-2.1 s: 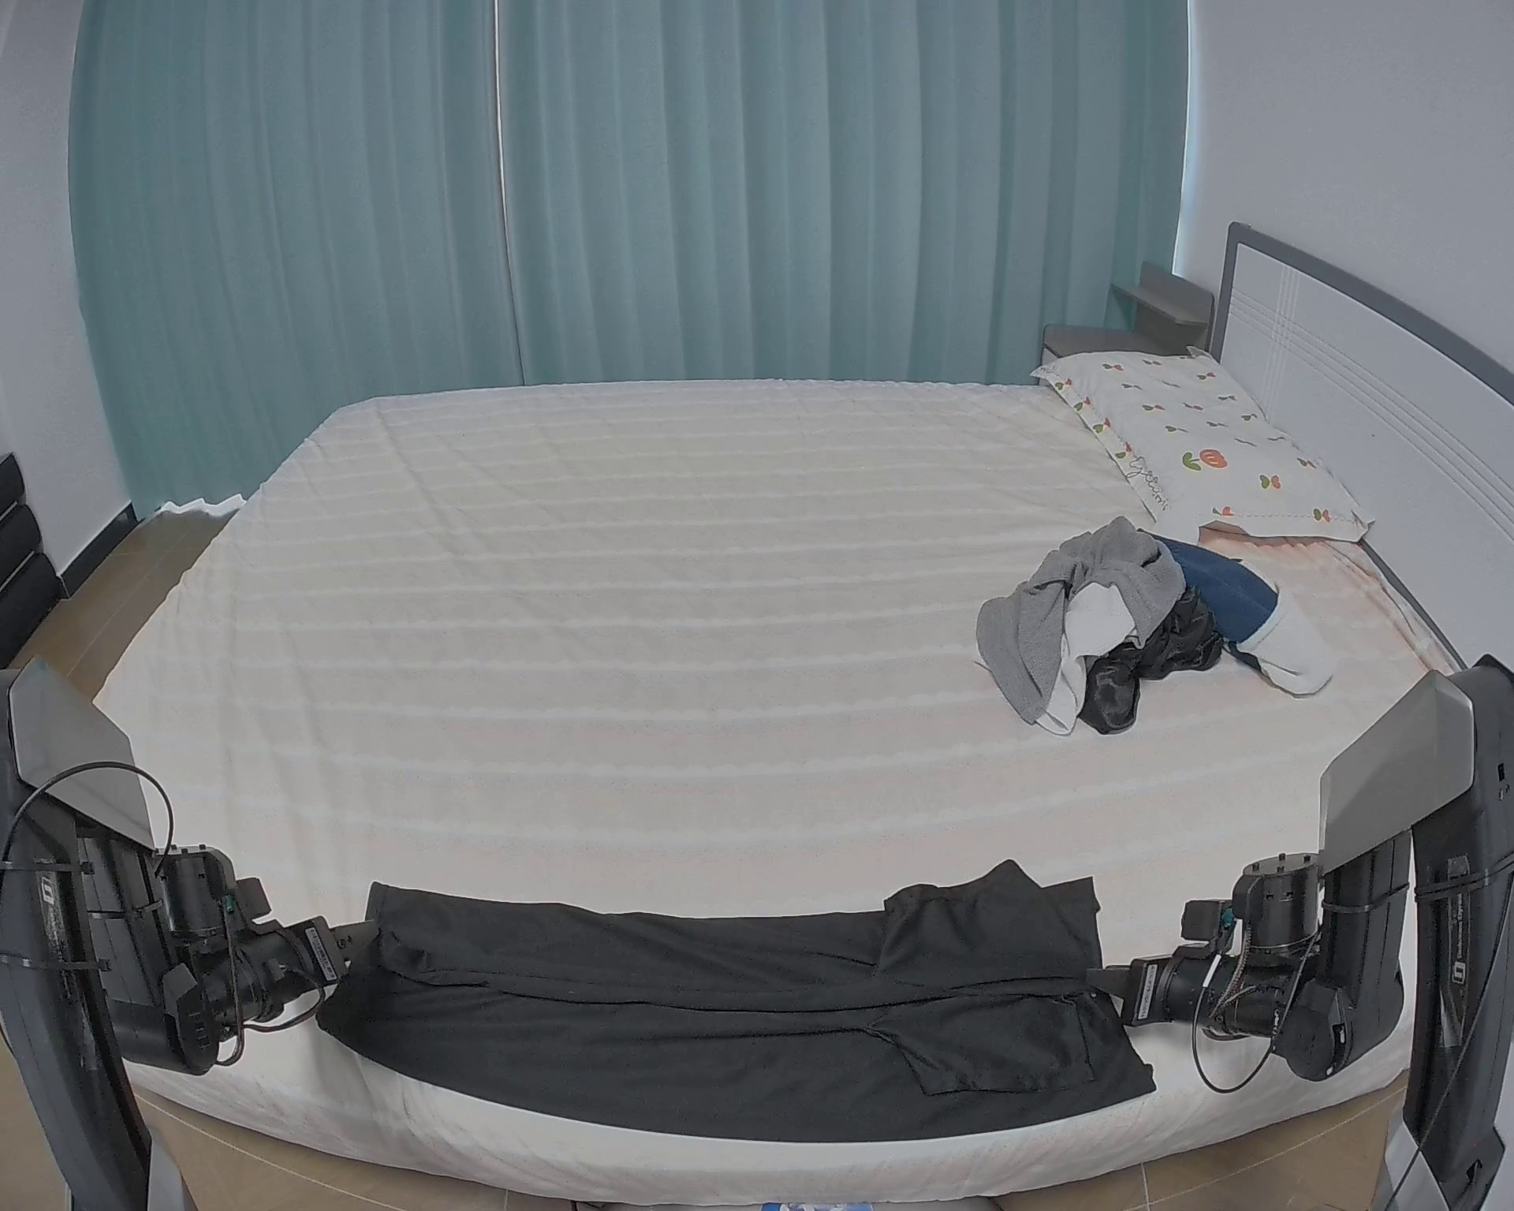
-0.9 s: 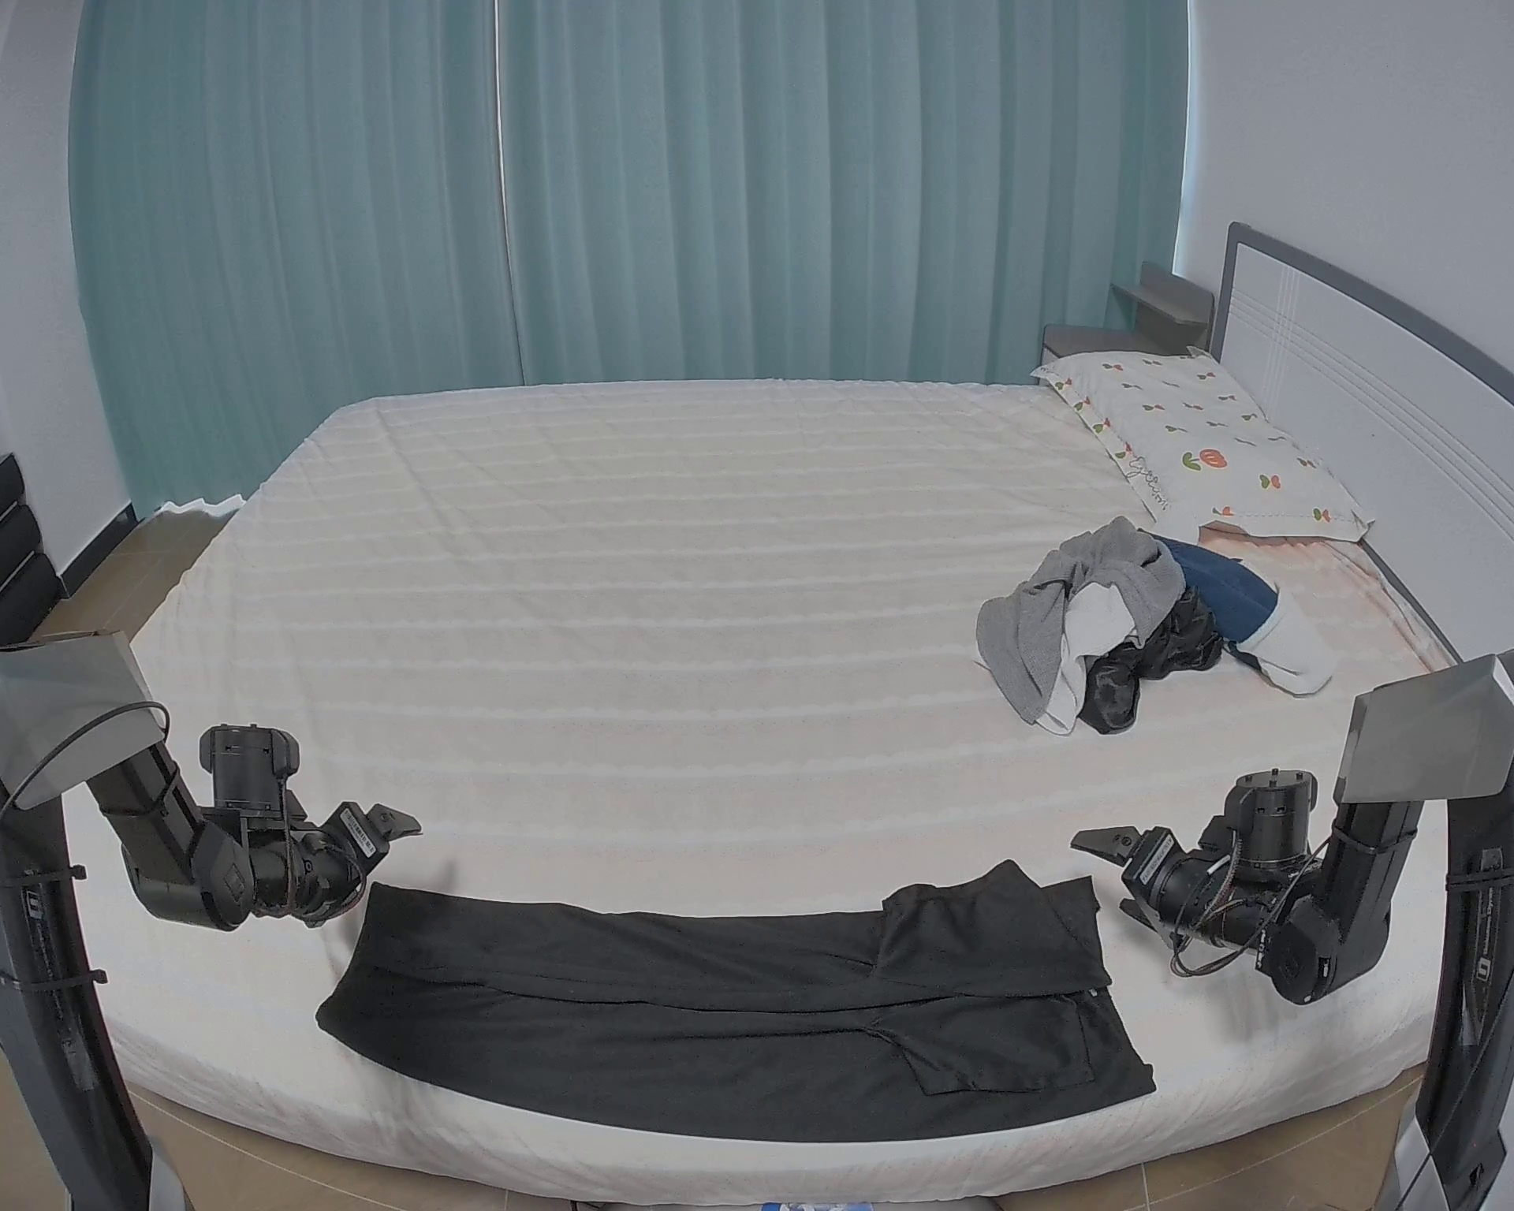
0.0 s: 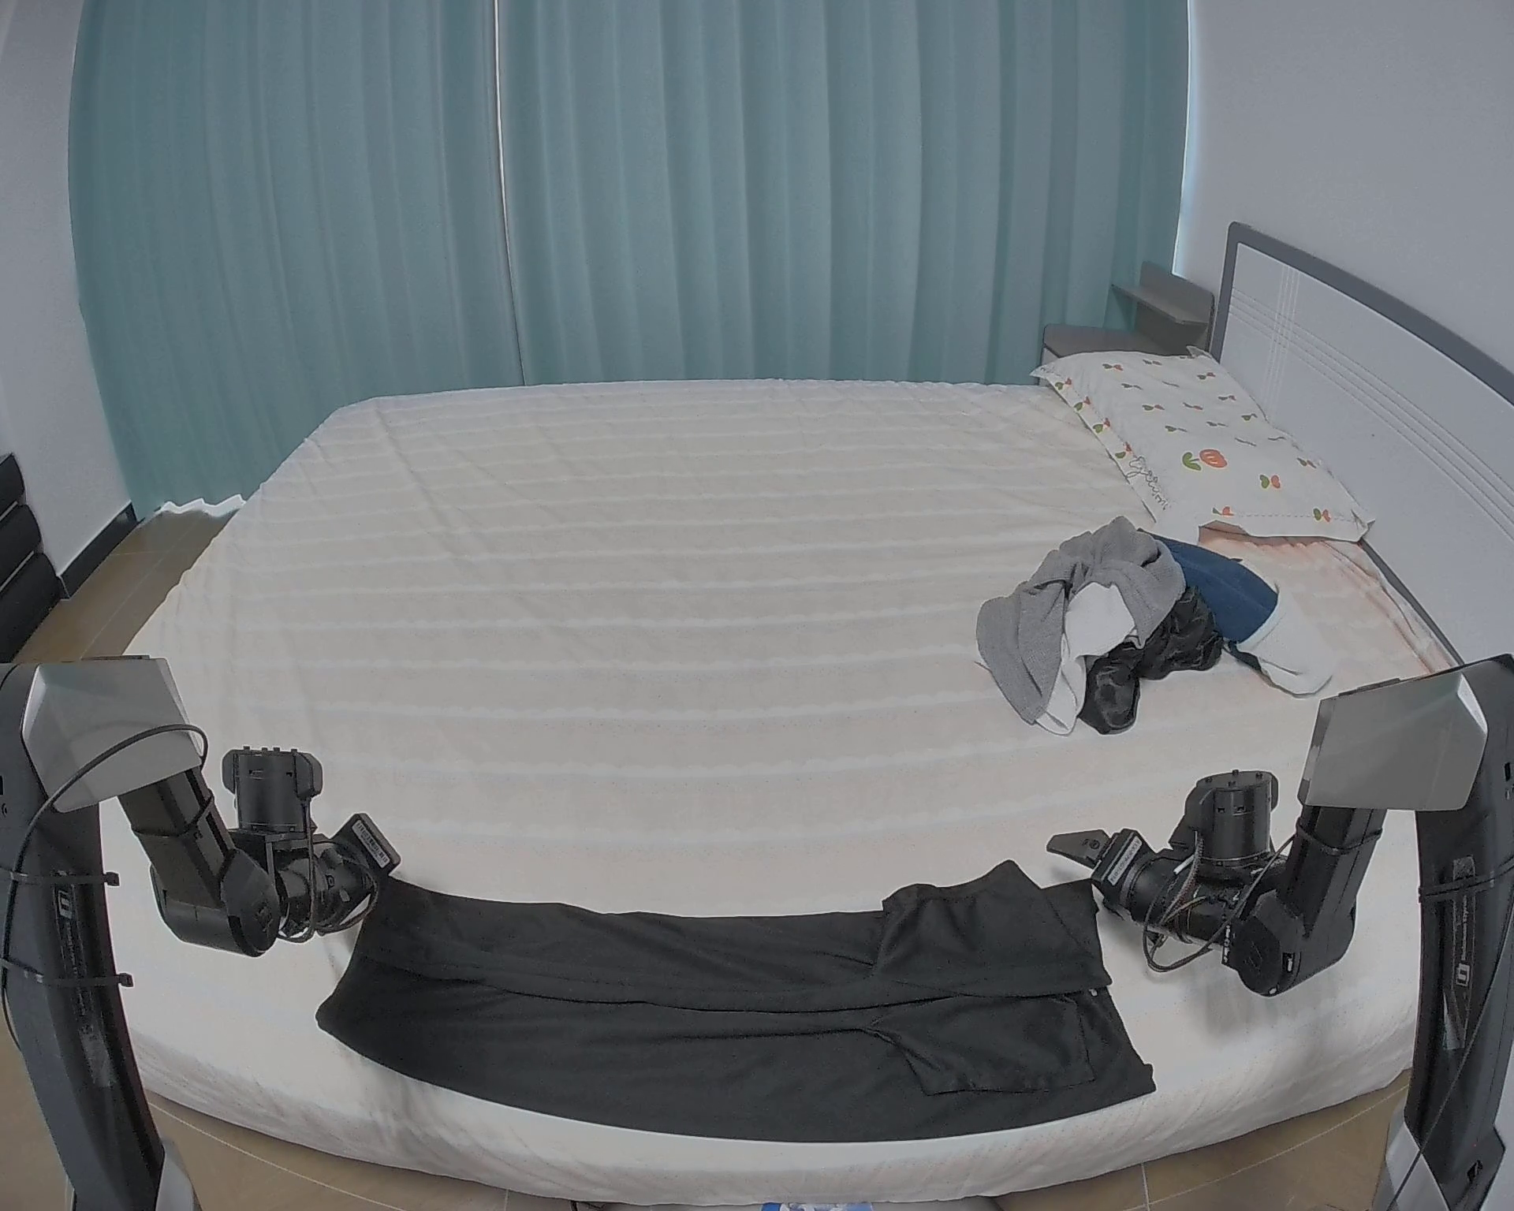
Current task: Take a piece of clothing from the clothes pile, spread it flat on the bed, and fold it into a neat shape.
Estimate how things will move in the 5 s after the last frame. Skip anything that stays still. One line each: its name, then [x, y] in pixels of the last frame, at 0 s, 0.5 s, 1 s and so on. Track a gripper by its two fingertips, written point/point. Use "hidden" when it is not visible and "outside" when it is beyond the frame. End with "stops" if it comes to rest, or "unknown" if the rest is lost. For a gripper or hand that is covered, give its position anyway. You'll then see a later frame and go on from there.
black trousers: [752, 1015] [752, 1012] [758, 1002] [762, 993] [764, 993] [764, 993] [762, 982] [760, 970] stops
robot's left gripper: [383, 864]/[386, 860] [369, 862]/[372, 858] [358, 832]/[360, 828] [361, 828]/[363, 824] [368, 893]/[430, 837] [382, 899]/[447, 856] [391, 866]/[394, 862] [383, 835]/[386, 832] [363, 865]/[417, 806] [365, 866]/[413, 795] [364, 865]/[412, 794]
robot's right gripper: [1056, 835]/[1107, 890] [1090, 857]/[1093, 860] [1105, 814]/[1108, 817] [1115, 797]/[1117, 800] [1110, 806]/[1112, 809] [1106, 808]/[1109, 811] [1109, 800]/[1112, 803] [1115, 789]/[1118, 792] [1091, 774]/[1129, 815] [1043, 792]/[1099, 828] [1004, 829]/[1067, 851]

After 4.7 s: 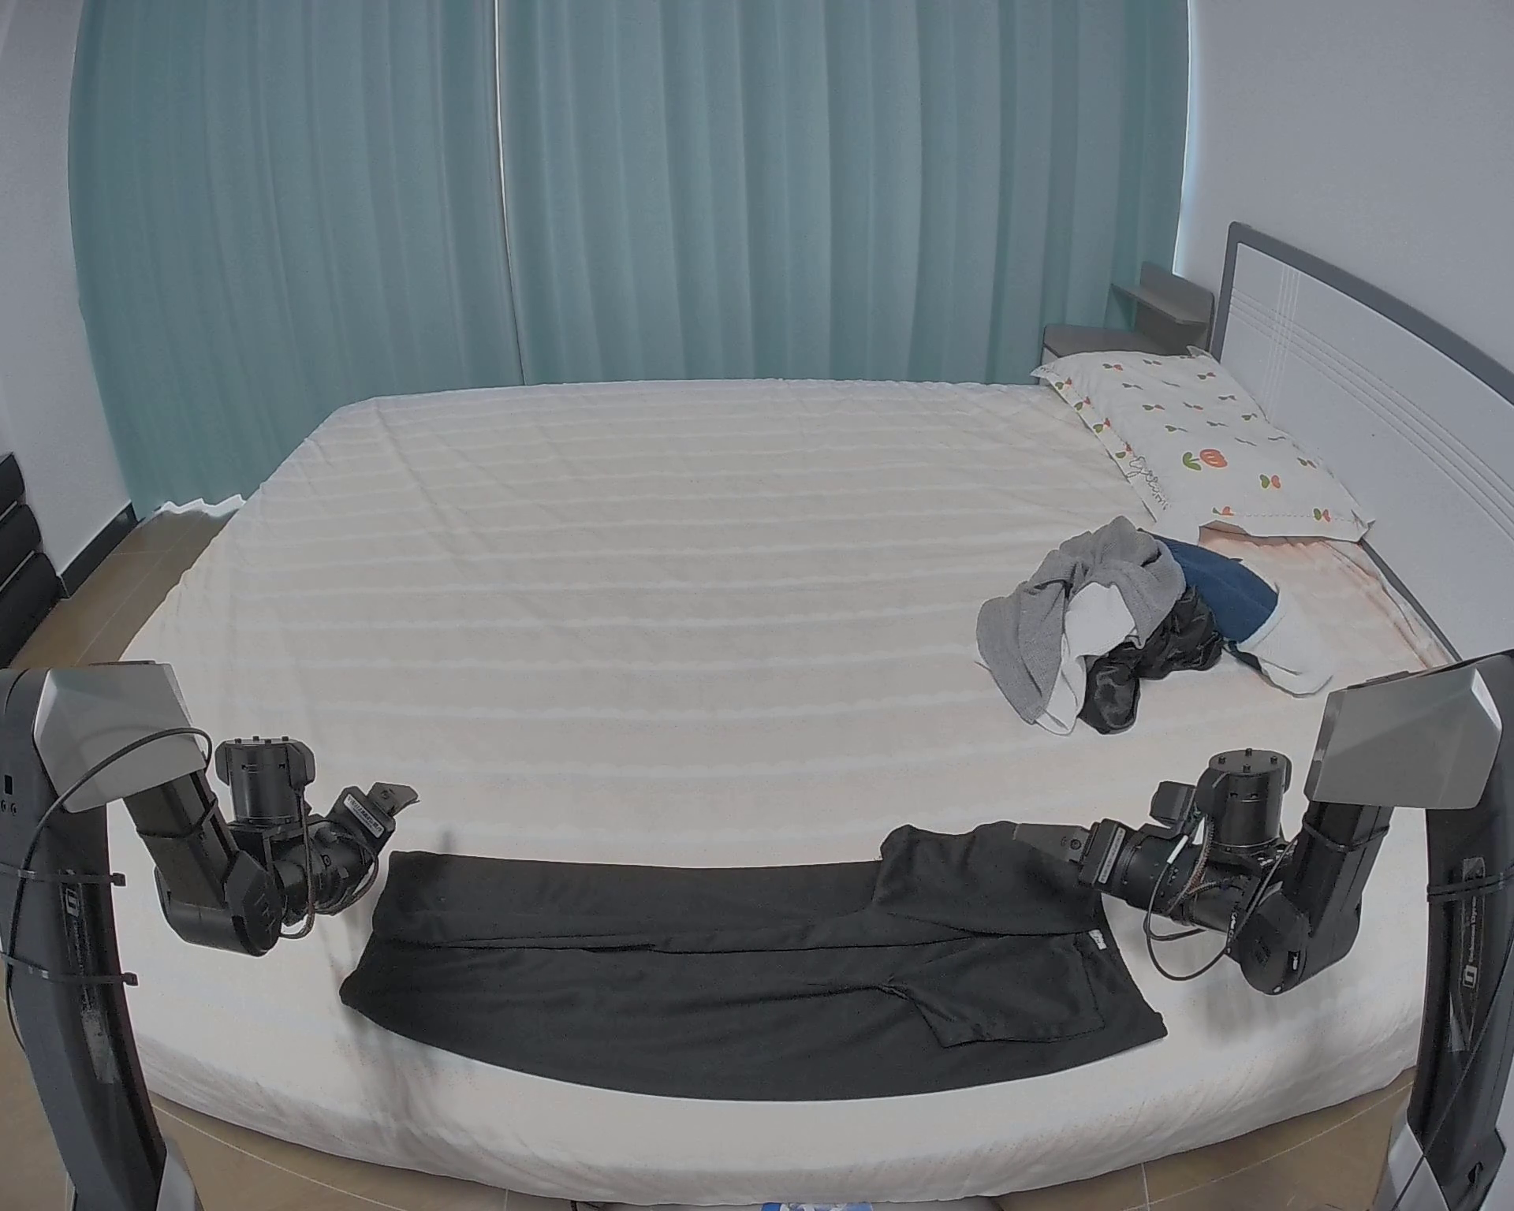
robot's right gripper: [1023, 821]/[1084, 848] [988, 841]/[1052, 862] [1033, 864]/[1036, 864] [1050, 876]/[1053, 877] [1065, 904]/[1068, 904] [1051, 857]/[1116, 881] [1054, 823]/[1121, 852] [1008, 842]/[1078, 868] [1031, 870]/[1035, 871] [1020, 848]/[1023, 849] [1010, 842]/[1041, 852]

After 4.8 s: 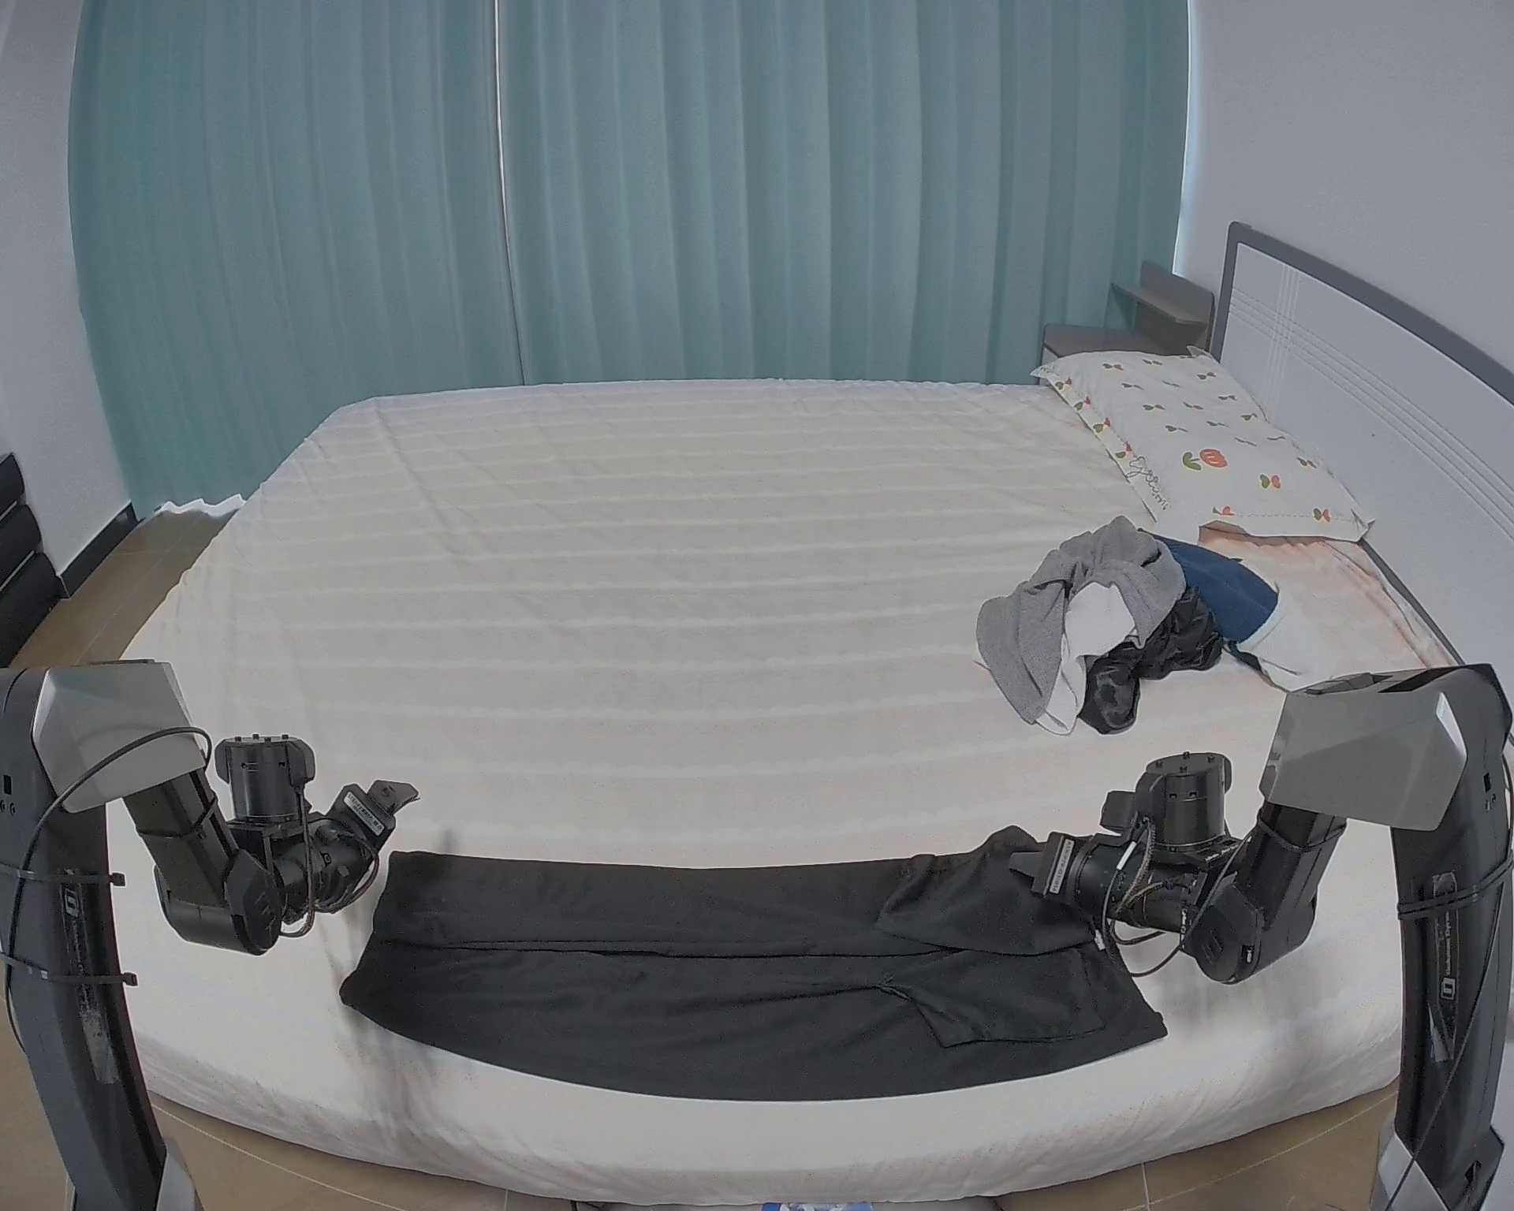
black trousers: [757, 970] [757, 970] [757, 970] [756, 955] [755, 937] stops
robot's left gripper: [364, 863]/[412, 791] [363, 864]/[410, 792] [355, 871]/[399, 795] [359, 881]/[404, 805] [354, 922]/[416, 864] [346, 960]/[418, 914] [356, 954]/[400, 925] [367, 967]/[372, 965] [343, 978]/[375, 962] [328, 935]/[390, 869] [380, 923]/[444, 857]
robot's right gripper: [1016, 849]/[1020, 850] [1008, 792]/[1075, 830] [1067, 813]/[1118, 887] [1052, 878]/[1103, 954] [1055, 883]/[1099, 957] [1050, 906]/[1096, 978] stops

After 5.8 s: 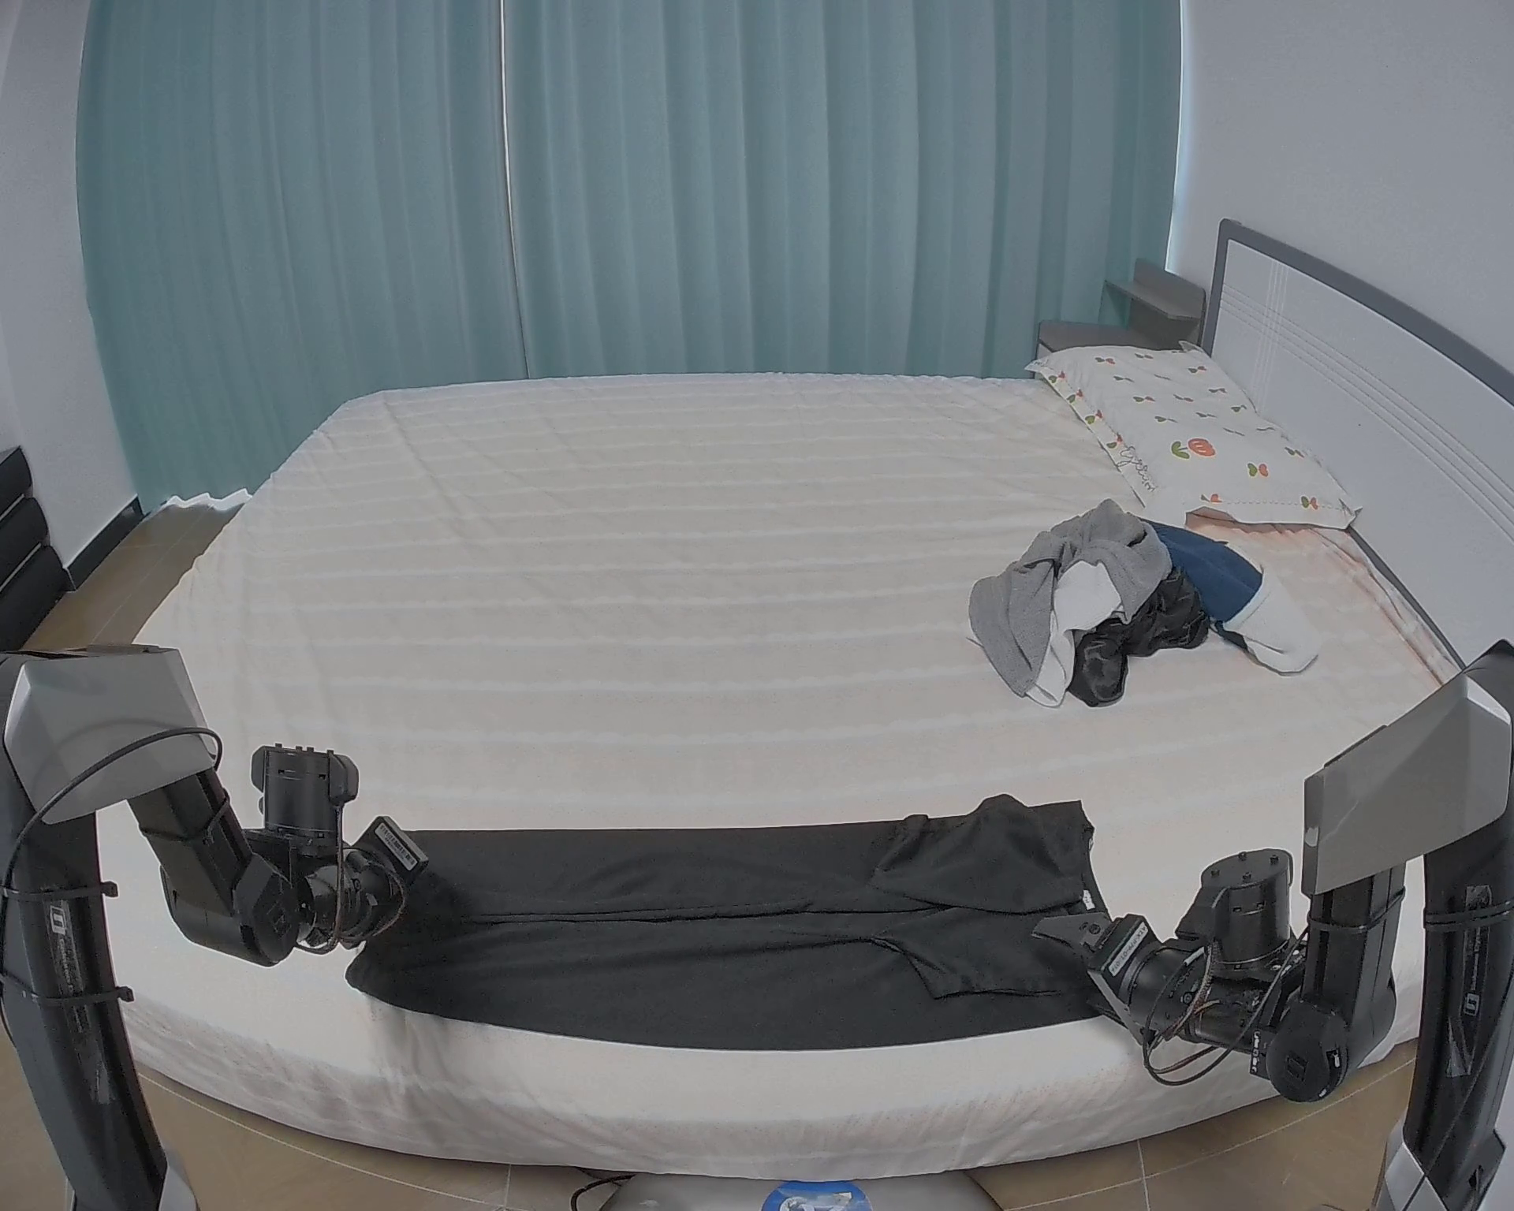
robot's left gripper: [399, 877]/[412, 862] [391, 816]/[395, 812] [373, 812]/[376, 808] [380, 853]/[384, 850] [381, 854]/[385, 850] [382, 853]/[386, 849] [374, 802]/[377, 797] [374, 850]/[378, 847] [380, 892]/[385, 889] [343, 905]/[406, 851] [348, 843]/[395, 771]
robot's right gripper: [1044, 918]/[1093, 987] [1044, 917]/[1093, 986] [1045, 915]/[1094, 984] [1058, 849]/[1102, 923] [1023, 831]/[1083, 895] [1046, 852]/[1061, 867] [1083, 749]/[1086, 753] [1091, 829]/[1094, 832] [1087, 864]/[1090, 867] [1068, 826]/[1121, 884] [1079, 809]/[1126, 876]

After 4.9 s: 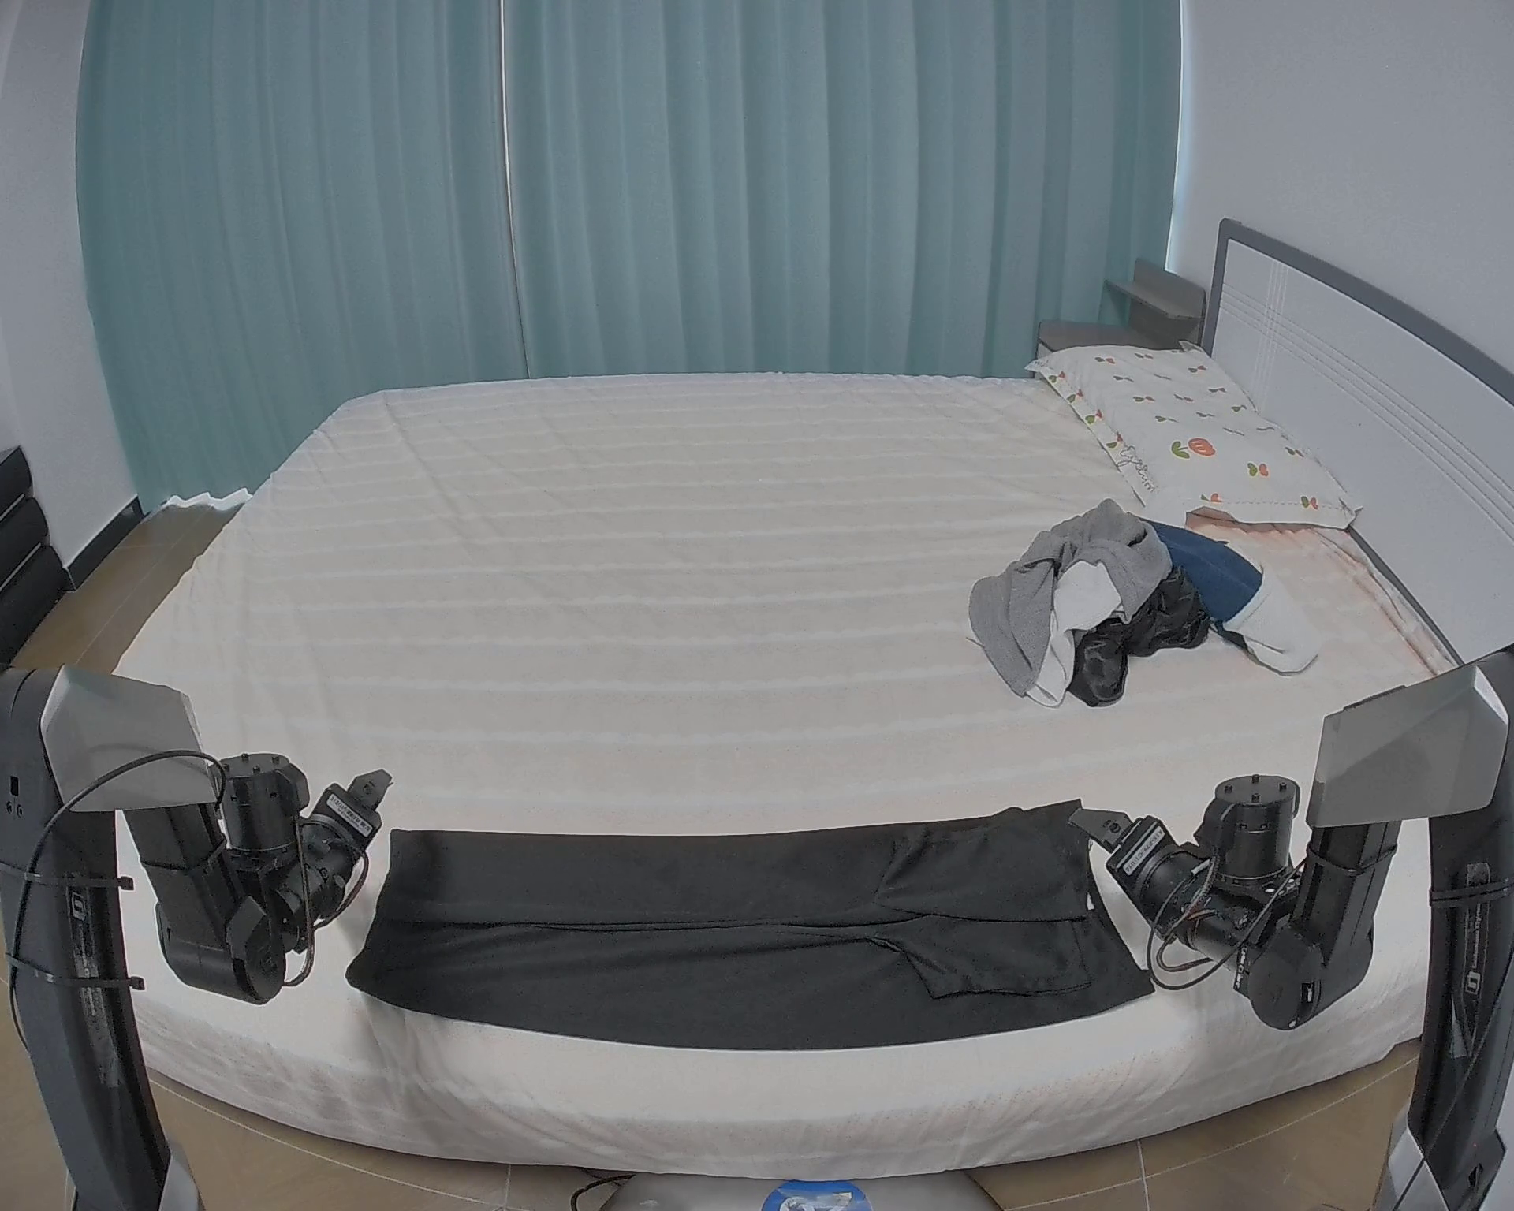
black trousers: [750, 930] [750, 930] [750, 930] [749, 930] [744, 931] [734, 934] [727, 931] [730, 901] [736, 887] [705, 886] [647, 884]
robot's left gripper: [342, 848]/[388, 775] [363, 866]/[422, 808] [378, 906]/[450, 864] [402, 902]/[419, 892] [382, 885]/[387, 882] [359, 872]/[364, 869] [348, 871]/[353, 868] [351, 864]/[356, 860] [393, 832]/[398, 828] [409, 812]/[414, 807] [444, 801]/[449, 796]
robot's right gripper: [1081, 808]/[1129, 874] [1070, 821]/[1120, 887] [1062, 829]/[1113, 894] [1063, 829]/[1114, 895] [1065, 830]/[1115, 896] [1065, 830]/[1115, 896] [1065, 830]/[1115, 896] [1064, 830]/[1114, 896] [1063, 827]/[1114, 892] [1065, 822]/[1114, 888] [1058, 836]/[1108, 901]

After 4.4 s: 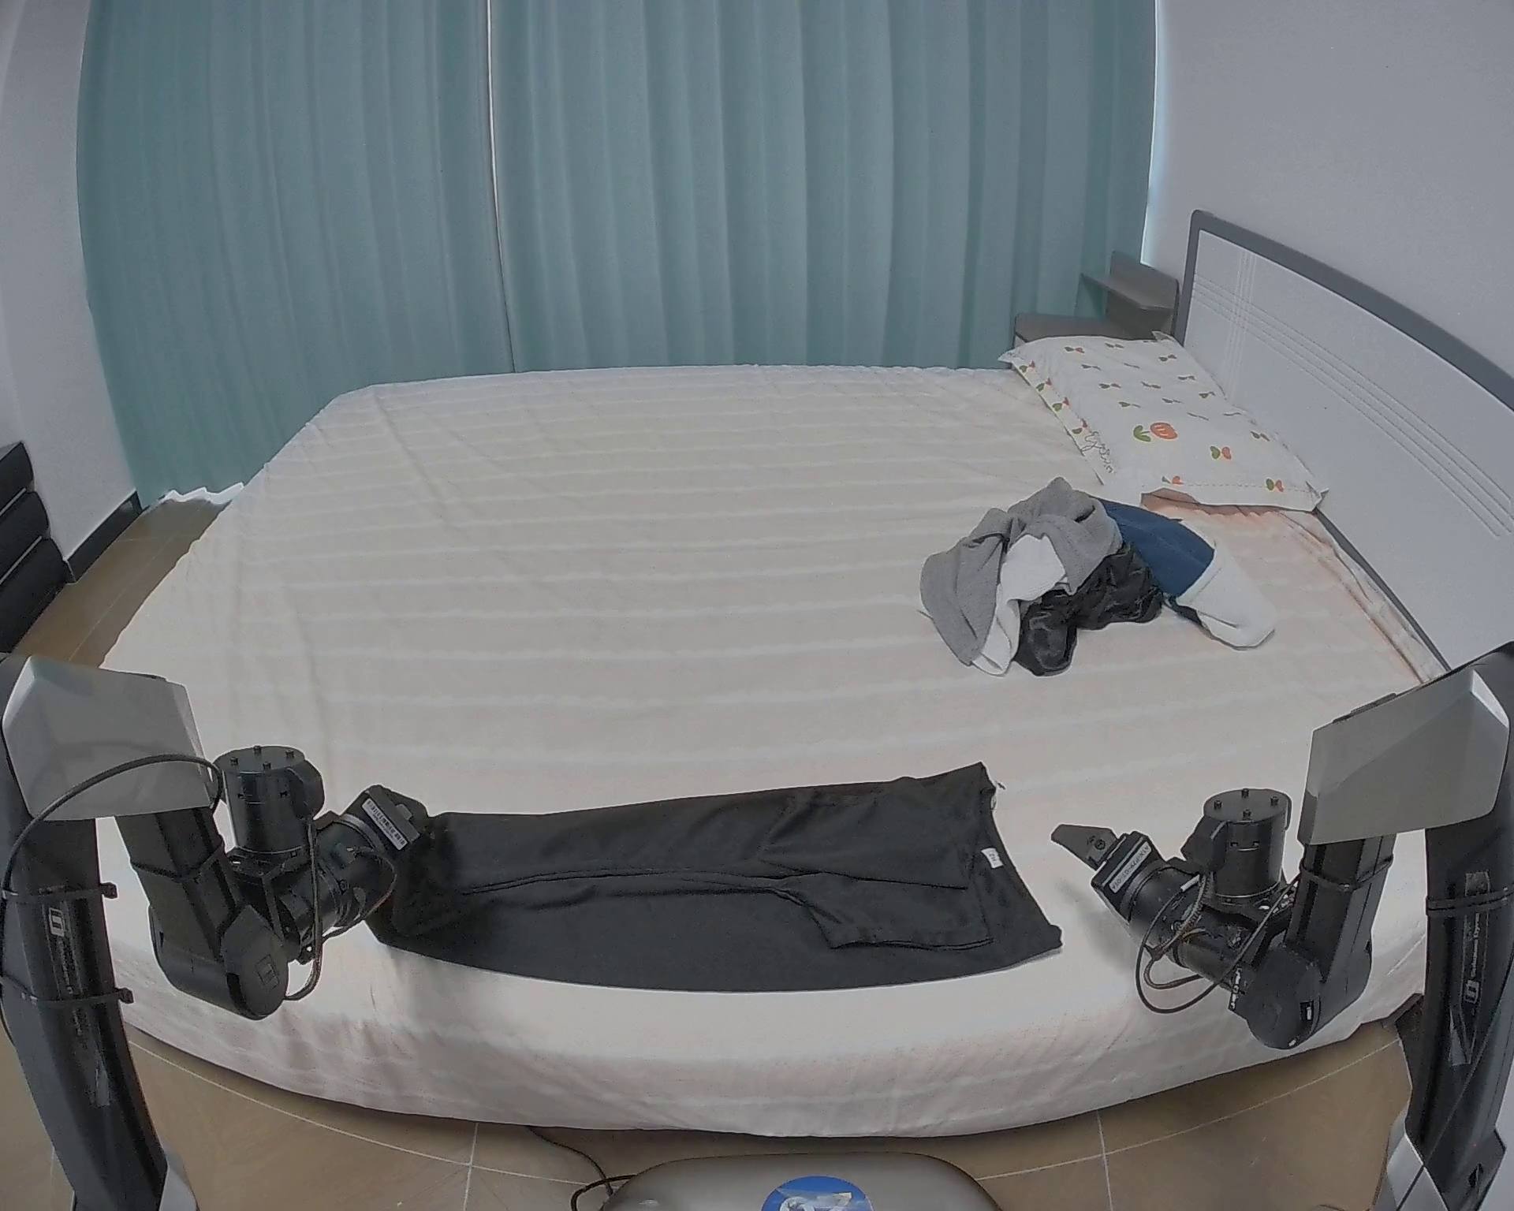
black trousers: [717, 887] [659, 884] [596, 882] [524, 883] [506, 887] [487, 892] [490, 890] [546, 892] [648, 898] [757, 899] [816, 910]
robot's left gripper: [403, 815]/[408, 811] [440, 804]/[444, 799] [489, 810]/[495, 805] [554, 795]/[560, 791] [542, 852]/[614, 805] [458, 850]/[527, 775] [392, 872]/[437, 785] [380, 870]/[422, 782] [382, 873]/[423, 785] [386, 879]/[427, 792] [397, 892]/[441, 808]
robot's right gripper: [1065, 822]/[1114, 888] [1061, 831]/[1110, 896] [1054, 846]/[1104, 909] [1048, 857]/[1100, 920] [1047, 862]/[1098, 924] [1045, 864]/[1097, 926] [1045, 865]/[1097, 927] [1046, 858]/[1098, 919] [1047, 860]/[1099, 920] [1007, 870]/[1075, 918] [934, 883]/[1028, 912]

